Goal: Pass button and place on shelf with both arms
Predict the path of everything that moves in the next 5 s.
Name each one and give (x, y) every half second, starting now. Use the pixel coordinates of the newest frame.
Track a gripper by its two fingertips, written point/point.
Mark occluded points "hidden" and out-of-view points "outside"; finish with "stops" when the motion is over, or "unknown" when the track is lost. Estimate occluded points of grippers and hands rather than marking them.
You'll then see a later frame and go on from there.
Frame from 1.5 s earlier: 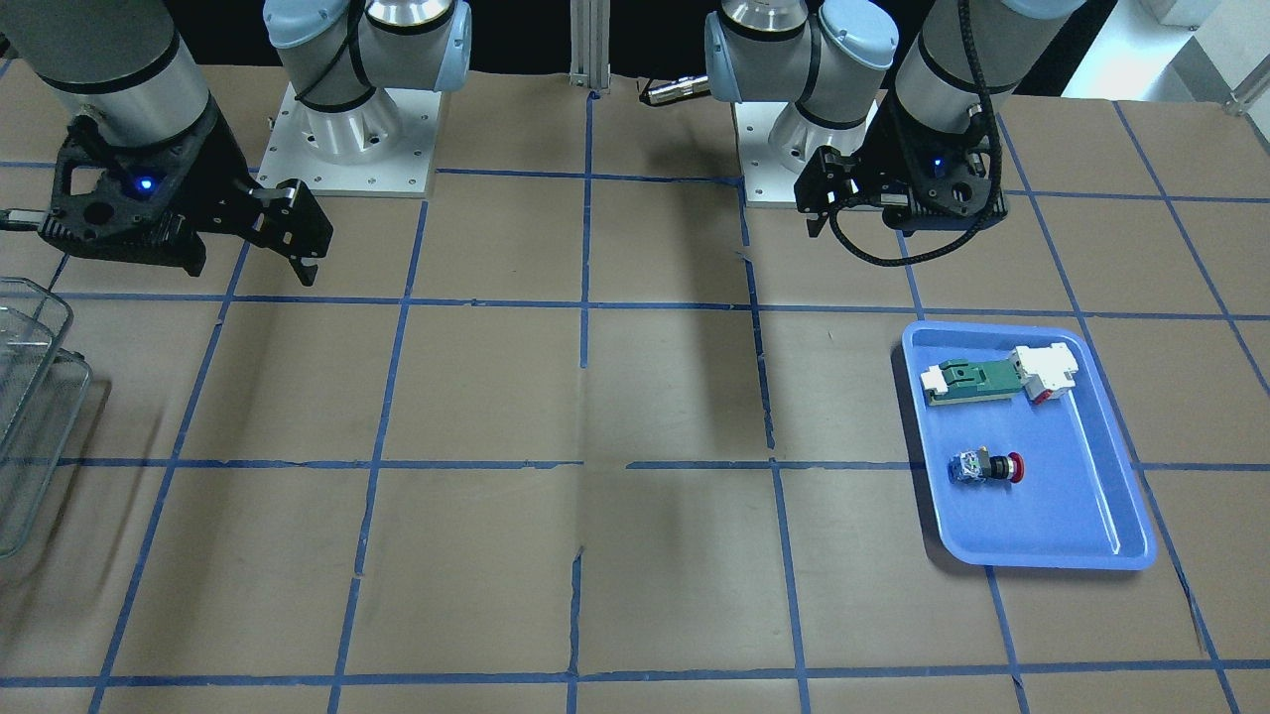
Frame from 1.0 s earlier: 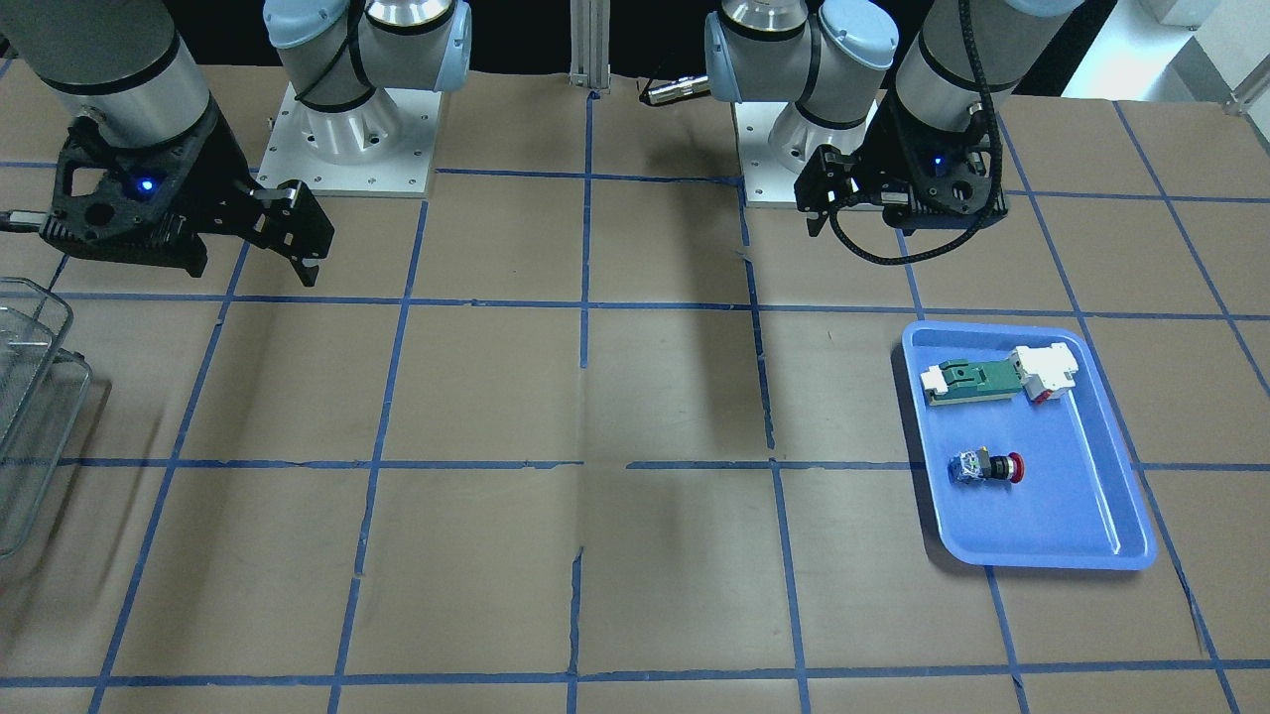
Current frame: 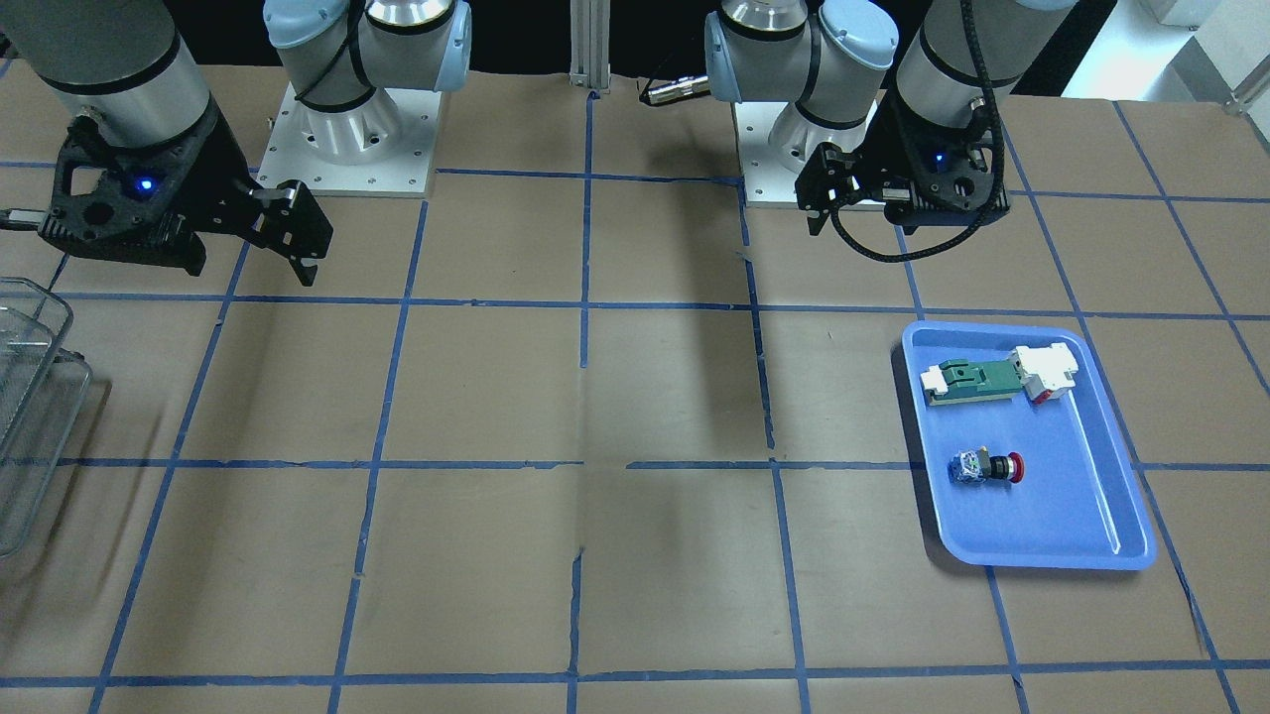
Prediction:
robot's left gripper: (899, 230)/(814, 231) (899, 231)/(814, 232) (924, 263)/(846, 276) (1048, 297)/(1000, 335) (1111, 313)/(1103, 362) (1106, 361)/(1128, 421) (1067, 399)/(1097, 462) (1040, 424)/(1070, 487) (1022, 435)/(1052, 497) (1013, 442)/(1042, 503) (1005, 445)/(1032, 506)

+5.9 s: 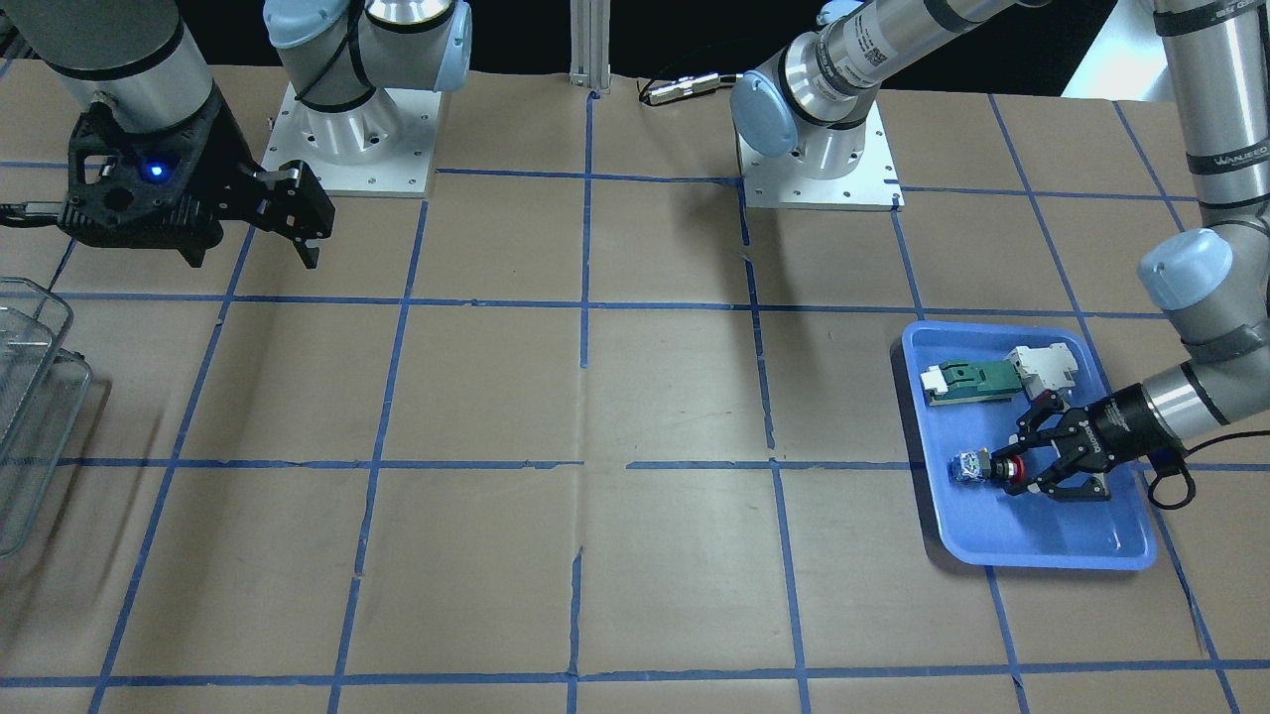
red-capped push button: (986, 466) (952, 452) (884, 433) (794, 406) (636, 357) (517, 311) (442, 273) (433, 263) (423, 252) (414, 243) (411, 239)
robot's left gripper: (993, 457)/(1008, 493) (990, 448)/(1001, 475) (964, 434)/(974, 464) (818, 405)/(825, 440) (657, 350)/(661, 386) (520, 299)/(522, 335) (464, 270)/(465, 305) (445, 254)/(445, 289) (440, 248)/(440, 283) stops
robot's right gripper: (312, 260)/(209, 259) (308, 252)/(204, 249) (308, 235)/(202, 234) (299, 213)/(187, 224) (297, 185)/(186, 212) (318, 166)/(231, 223) (341, 214)/(299, 290) (364, 222)/(344, 301) (383, 204)/(367, 279) (402, 197)/(388, 270) (401, 196)/(384, 270)

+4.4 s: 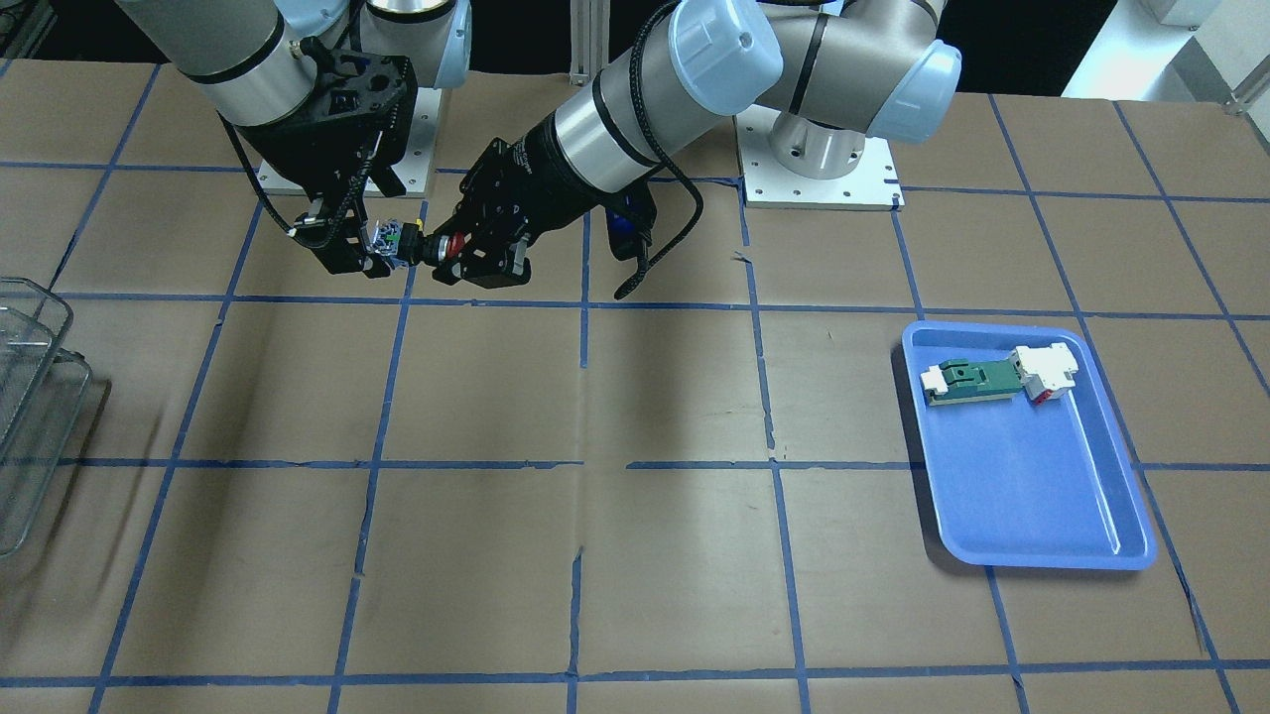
red-capped push button: (415, 244) (412, 240) (411, 236) (412, 234) (413, 231) (406, 230) (384, 238) hidden hidden hidden hidden
robot's left gripper: (439, 245)/(439, 280) (438, 242)/(438, 277) (436, 240)/(436, 274) (436, 238)/(436, 272) (436, 236)/(436, 270) (436, 224)/(437, 270) (467, 227)/(471, 297) (633, 319)/(631, 384) (867, 311)/(819, 363) (975, 253)/(903, 291) (988, 236)/(903, 259)
robot's right gripper: (399, 197)/(385, 270) (401, 196)/(384, 270) (409, 196)/(391, 270) (414, 202)/(397, 268) (410, 221)/(401, 255) (408, 221)/(399, 253) (395, 223)/(386, 255) (233, 253)/(213, 286) (3, 288)/outside outside outside

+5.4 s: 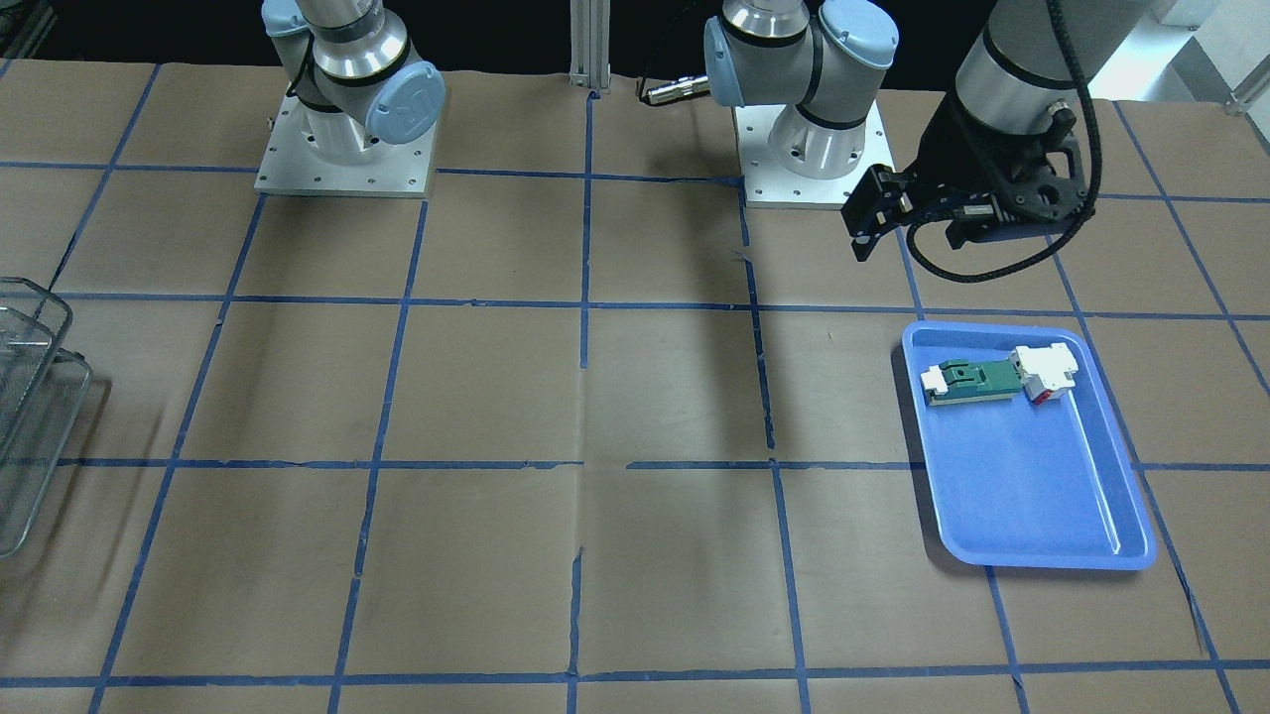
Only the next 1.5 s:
robot's left gripper: (947, 243)/(861, 255) (909, 233)/(823, 229) (923, 228)/(836, 224) (925, 222)/(838, 218)
robot's right gripper: outside (56, 262)/outside (288, 233)/(199, 288) (334, 242)/(227, 258)

